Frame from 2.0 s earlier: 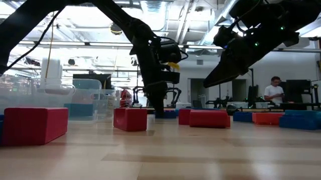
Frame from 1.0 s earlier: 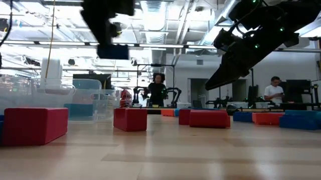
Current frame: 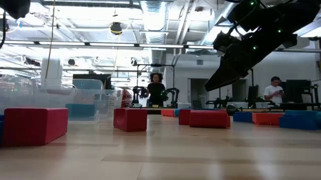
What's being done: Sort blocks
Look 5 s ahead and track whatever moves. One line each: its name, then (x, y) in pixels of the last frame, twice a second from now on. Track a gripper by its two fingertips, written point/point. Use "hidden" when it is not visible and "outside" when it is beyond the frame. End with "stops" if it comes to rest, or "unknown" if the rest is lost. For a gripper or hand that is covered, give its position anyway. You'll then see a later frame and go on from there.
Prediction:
red rectangular block: (36, 127) (36, 127) (36, 127) (36, 127) (36, 127) (36, 127) (38, 126) (48, 126) (58, 126) stops
robot's left gripper: outside outside outside (82, 36)/(52, 21) (33, 54)/outside outside outside outside outside outside outside
robot's right gripper: (205, 88)/(207, 90) (205, 87)/(207, 90) (206, 87)/(207, 90) (207, 89)/(208, 91) (211, 93)/(215, 96) (209, 79)/(217, 85) (207, 69)/(216, 77) stops

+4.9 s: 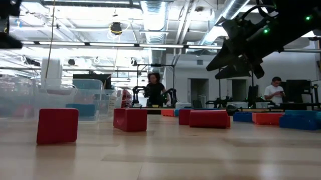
red rectangular block: (58, 126) (58, 126) (58, 126) (58, 126) (61, 123) (68, 117) (76, 111) (71, 96) (57, 76) (55, 73) (43, 78)
clear plastic bin: (74, 100) (74, 100) (74, 100) (74, 100) (74, 100) (74, 100) (74, 100) (76, 100) (78, 100) (81, 100) (81, 100)
teal block: (80, 111) (80, 111) (80, 111) (80, 111) (80, 111) (80, 111) (80, 111) (81, 111) (83, 111) (86, 111) (87, 111)
robot's left gripper: outside outside (55, 62)/(27, 57) (72, 86)/(35, 85) (92, 96)/(31, 96) (86, 120)/(37, 127) (74, 127)/(51, 131) (93, 71)/(83, 72) (54, 66)/(48, 66) (40, 79)/(36, 80) (23, 80)/(20, 81)
robot's right gripper: (207, 69)/(216, 76) (206, 69)/(215, 77) (206, 69)/(215, 77) (206, 69)/(215, 76) (205, 70)/(214, 77) (202, 73)/(210, 78) (196, 67)/(204, 71) (189, 55)/(196, 56) (197, 66)/(203, 64) (205, 73)/(210, 71) (203, 70)/(209, 69)

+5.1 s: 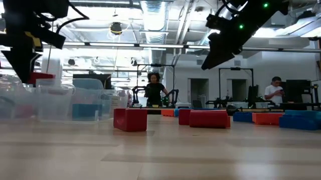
red rectangular block: (40, 79) (34, 110) stops
red arch block: (130, 120) (130, 120) (130, 120) (130, 120) (130, 120) (130, 120) (134, 75) (93, 64) (59, 72) (40, 90) (31, 97)
robot's left gripper: (25, 81)/(23, 83) (64, 74)/(61, 72) (126, 77)/(117, 78) (140, 97)/(122, 97) (134, 115)/(116, 116) (129, 126)/(113, 128) (128, 84)/(119, 84) (84, 62)/(79, 62) (36, 78)/(33, 79) (33, 79)/(30, 81) (93, 71)/(91, 72)

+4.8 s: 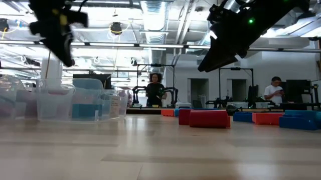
red cylinder block: (208, 119) (208, 119) (208, 119) (208, 119) (208, 119) (208, 119) (208, 119) (208, 120) (209, 120) (207, 114) (174, 80)
robot's left gripper: (73, 66)/(71, 67) (93, 92)/(90, 95) (73, 94)/(69, 98) (83, 95)/(78, 99) (101, 79)/(95, 83) (112, 64)/(107, 68) (108, 52)/(101, 55) (107, 36)/(101, 36) (107, 36)/(101, 36) (106, 37)/(99, 36) (116, 39)/(107, 42)
robot's right gripper: (199, 70)/(205, 70) (197, 69)/(204, 70) (198, 69)/(205, 70) (198, 70)/(205, 70) (201, 83)/(205, 86) (202, 95)/(202, 93) (209, 117)/(208, 111) (217, 122)/(213, 116) (211, 121)/(210, 116) (213, 124)/(211, 120) (171, 87)/(174, 85)

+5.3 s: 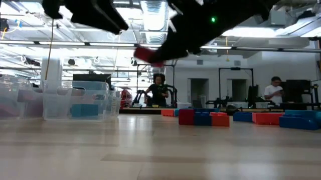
red arch block: (32, 96) (32, 96) (32, 96) (32, 96) (32, 96) (31, 99) (30, 107) (29, 109) stops
red cylinder block: (149, 57) (138, 35) (132, 21) (114, 30) (68, 53) (34, 77) (17, 101) (10, 111) stops
robot's left gripper: (128, 28)/(121, 31) (135, 19)/(129, 18) (135, 19)/(131, 18) (127, 24)/(124, 24) (52, 60)/(51, 62) (36, 67)/(33, 72) (85, 55)/(83, 57) (109, 40)/(111, 41) (122, 29)/(126, 27) (117, 35)/(120, 34) (110, 26)/(110, 24)
robot's right gripper: (149, 61)/(153, 60) (137, 36)/(141, 36) (132, 26)/(136, 27) (142, 43)/(149, 38) (178, 86)/(182, 78) (187, 92)/(189, 82) (191, 85)/(194, 77) (189, 86)/(188, 84) (207, 102)/(193, 94) (230, 105)/(228, 98) (282, 98)/(273, 90)

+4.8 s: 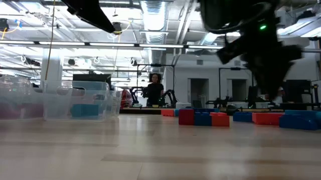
orange studded brick: (268, 118) (268, 118) (264, 118) (264, 118) (249, 102) (216, 63) (195, 40) (183, 40) (170, 32) (164, 20) (163, 11)
robot's left gripper: (113, 31)/(115, 30) (108, 22)/(107, 20) (105, 23)/(104, 21) (104, 25)/(103, 23) (105, 25)/(104, 23) (129, 26)/(132, 24) (163, 30)/(171, 28) (169, 25)/(174, 26) (173, 14)/(175, 16) outside outside
robot's right gripper: (276, 99)/(266, 92) (281, 114)/(272, 104) (270, 118)/(265, 112) (270, 128)/(264, 121) (251, 105)/(249, 104) (200, 47)/(203, 45) (192, 48)/(196, 43) (180, 49)/(183, 45) (165, 36)/(166, 34) (160, 10)/(160, 12) (159, 3)/(159, 6)

